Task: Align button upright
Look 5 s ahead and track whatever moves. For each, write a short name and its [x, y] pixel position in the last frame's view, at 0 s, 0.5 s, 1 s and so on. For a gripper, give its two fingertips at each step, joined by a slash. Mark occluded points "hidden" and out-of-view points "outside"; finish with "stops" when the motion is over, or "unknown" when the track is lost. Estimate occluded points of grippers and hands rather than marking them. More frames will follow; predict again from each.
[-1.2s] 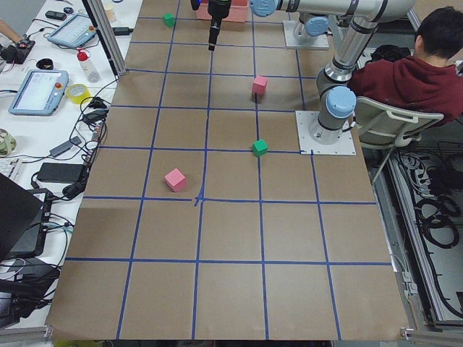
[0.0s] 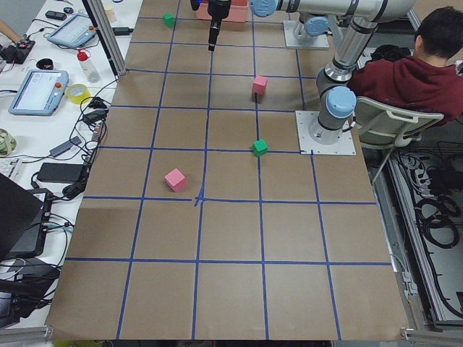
robot's right gripper: outside outside outside outside outside outside outside [219, 4]/outside [220, 8]/[223, 1] [221, 5]/[223, 1] outside

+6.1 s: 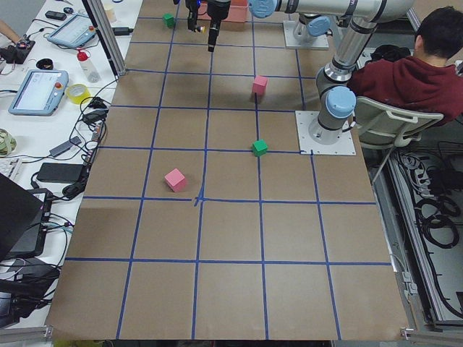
yellow-capped black push button: [198, 29] [194, 48] [191, 59] [190, 67] [191, 69] [192, 71] stops
robot's left gripper: [211, 52]/[214, 38] [211, 52]/[214, 38] [211, 52]/[214, 38] [211, 52]/[214, 38] [211, 52]/[214, 38] [209, 51]/[212, 37] [204, 54]/[207, 40] [207, 66]/[210, 52] [206, 75]/[209, 61] [201, 78]/[204, 66] [194, 76]/[196, 65]
robot's right gripper: [194, 25]/[196, 21] [190, 47]/[192, 43] [185, 61]/[187, 57] [186, 69]/[188, 65] [187, 71]/[188, 67] [188, 73]/[189, 67] [189, 69]/[190, 61] [201, 50]/[200, 39] [213, 15]/[212, 5] outside outside

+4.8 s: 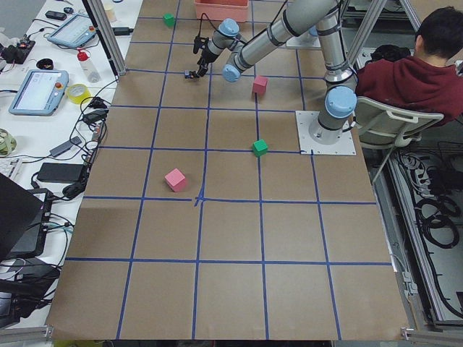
yellow-capped black push button: [192, 74] [192, 74] [192, 74] [191, 72] [187, 67] [192, 64] [198, 64] hidden hidden hidden hidden
robot's left gripper: [197, 76]/[199, 65] [192, 77]/[194, 66] [195, 79]/[196, 69] [196, 78]/[197, 70] [192, 71]/[193, 66] [195, 65]/[195, 60] [205, 61]/[203, 56] [210, 60]/[206, 55] [215, 62]/[210, 58] [215, 65]/[210, 61] [211, 67]/[200, 57]

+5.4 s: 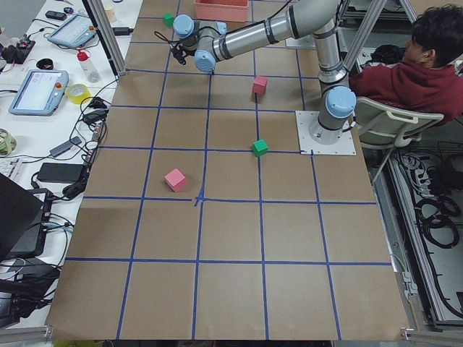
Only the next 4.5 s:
robot's left gripper: [205, 65]/[195, 52] [207, 67]/[203, 51] [207, 60]/[212, 46] [208, 49]/[216, 36] [213, 49]/[219, 36] [217, 47]/[220, 34] [218, 48]/[220, 35] [221, 48]/[221, 35] stops

